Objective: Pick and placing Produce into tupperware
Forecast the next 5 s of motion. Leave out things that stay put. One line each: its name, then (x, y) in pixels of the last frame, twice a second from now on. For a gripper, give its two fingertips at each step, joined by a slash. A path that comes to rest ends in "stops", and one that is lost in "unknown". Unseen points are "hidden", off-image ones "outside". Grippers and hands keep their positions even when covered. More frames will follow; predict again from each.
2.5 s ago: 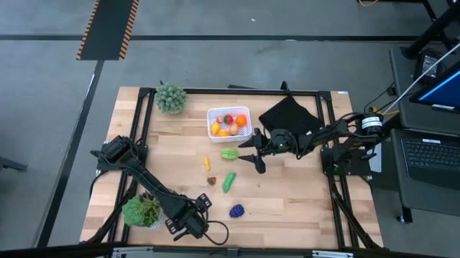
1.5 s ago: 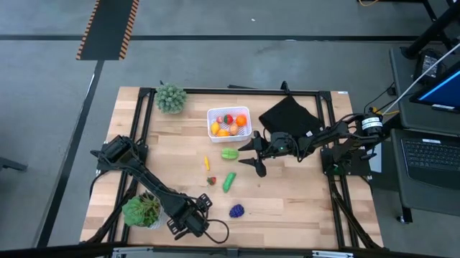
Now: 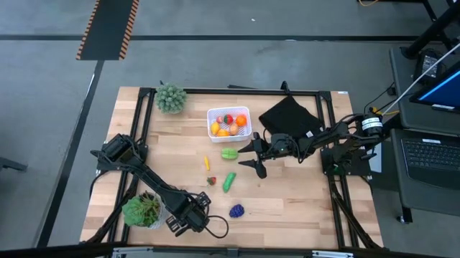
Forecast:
robot's left gripper: (198, 211)/(190, 218) (197, 212)/(192, 216) (196, 212)/(192, 215) (199, 210)/(195, 213) (209, 182)/(206, 187) (209, 151)/(208, 157) (207, 133)/(207, 139) (207, 129)/(207, 134) (207, 122)/(208, 127) (220, 119)/(220, 123) (229, 119)/(229, 123)
robot's right gripper: (238, 164)/(238, 153) (238, 164)/(237, 153) (238, 164)/(238, 153) (238, 164)/(237, 153) (242, 165)/(240, 153) (256, 158)/(254, 146) (265, 150)/(264, 138) (265, 144)/(265, 132) stops

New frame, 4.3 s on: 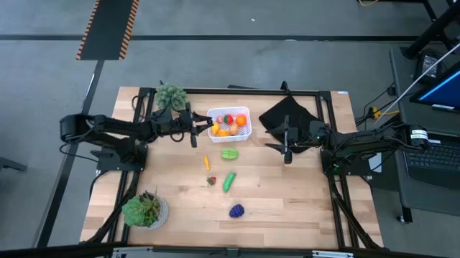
robot's left gripper: (213, 120)/(214, 124) (227, 118)/(227, 122) (225, 120)/(225, 124) (222, 119)/(222, 123) (220, 124)/(220, 128) (220, 131)/(219, 135) (219, 132)/(217, 136) (219, 131)/(217, 137) (230, 117)/(228, 125) (226, 116)/(224, 125) (211, 132)/(210, 141)

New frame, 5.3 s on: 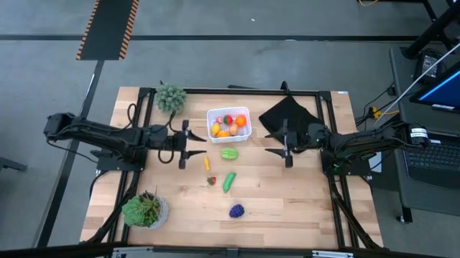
small yellow corn: (207, 163) (207, 163) (207, 163) (207, 163) (207, 163) hidden hidden hidden hidden hidden (219, 153)
robot's left gripper: (207, 142)/(207, 151) (205, 152)/(204, 161) (205, 150)/(204, 159) (207, 152)/(205, 161) (209, 160)/(206, 166) (208, 164)/(204, 168) (207, 163)/(204, 166) (205, 165)/(205, 166) (206, 165)/(205, 166) (214, 164)/(213, 165) (219, 157)/(219, 157)

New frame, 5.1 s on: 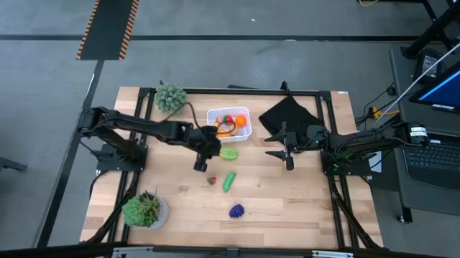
small yellow corn: (219, 153) (219, 141) (218, 131) (218, 124) (221, 116) (227, 113) (229, 114) (231, 115) (231, 117) hidden hidden
robot's left gripper: (220, 154)/(220, 155) (223, 140)/(223, 141) (220, 131)/(220, 131) (220, 122)/(220, 123) (220, 116)/(220, 117) (231, 111)/(232, 112) (235, 112)/(235, 112) (230, 115)/(230, 115) (234, 119)/(234, 119) (236, 126)/(236, 126) (239, 133)/(239, 133)

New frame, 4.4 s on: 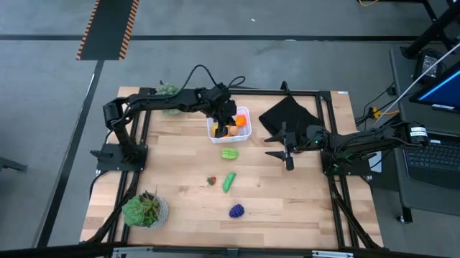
robot's left gripper: (235, 124)/(235, 124) (239, 132)/(239, 132) (239, 134)/(239, 134) (238, 132)/(238, 134) (238, 128)/(237, 133) (234, 123)/(233, 129) (229, 121)/(228, 127) (217, 132)/(216, 138) (205, 132)/(204, 138) (203, 142)/(202, 145) (202, 147)/(201, 149)
robot's right gripper: (265, 153)/(264, 142) (265, 153)/(264, 142) (265, 153)/(264, 142) (265, 153)/(264, 142) (265, 153)/(264, 142) (265, 153)/(264, 142) (265, 154)/(264, 143) (265, 154)/(264, 143) (265, 153)/(264, 142) (259, 160)/(257, 148) (242, 168)/(240, 157)

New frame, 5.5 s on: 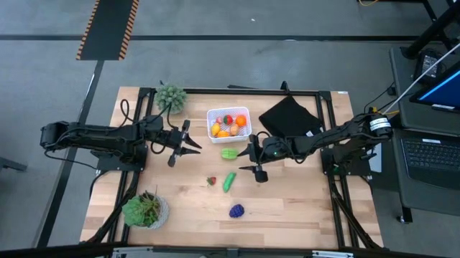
robot's right gripper: (239, 169)/(237, 157) (239, 168)/(238, 157) (238, 165)/(237, 153) (232, 165)/(232, 154) (230, 164)/(229, 153) (227, 159)/(227, 148) (225, 160)/(225, 148) (226, 163)/(227, 145) (228, 164)/(230, 146) stops

